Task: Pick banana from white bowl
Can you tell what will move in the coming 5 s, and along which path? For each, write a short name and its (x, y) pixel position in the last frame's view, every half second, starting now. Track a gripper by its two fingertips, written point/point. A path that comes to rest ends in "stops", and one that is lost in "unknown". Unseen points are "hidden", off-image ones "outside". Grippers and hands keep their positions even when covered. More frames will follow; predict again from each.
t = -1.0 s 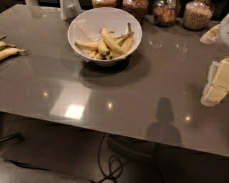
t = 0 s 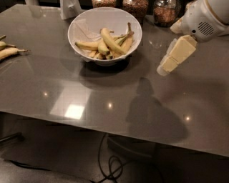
robot gripper with cream fingers: (161, 73)/(172, 29) (149, 63)/(163, 27) (138, 56)/(152, 22) (126, 50)/(141, 16) (113, 44)/(128, 12) (103, 41)/(116, 18) (101, 40)/(113, 22) (102, 39)/(114, 25) (104, 41)/(115, 29) (105, 44)/(113, 36) (105, 45)/(113, 37)

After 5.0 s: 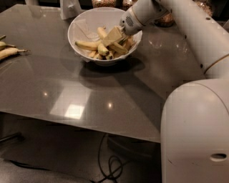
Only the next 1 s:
yellow banana: (111, 42) (111, 36) (111, 30)
robot gripper with cream fingers: (105, 45)/(113, 37) (105, 39)/(113, 32) (105, 34)/(113, 27)

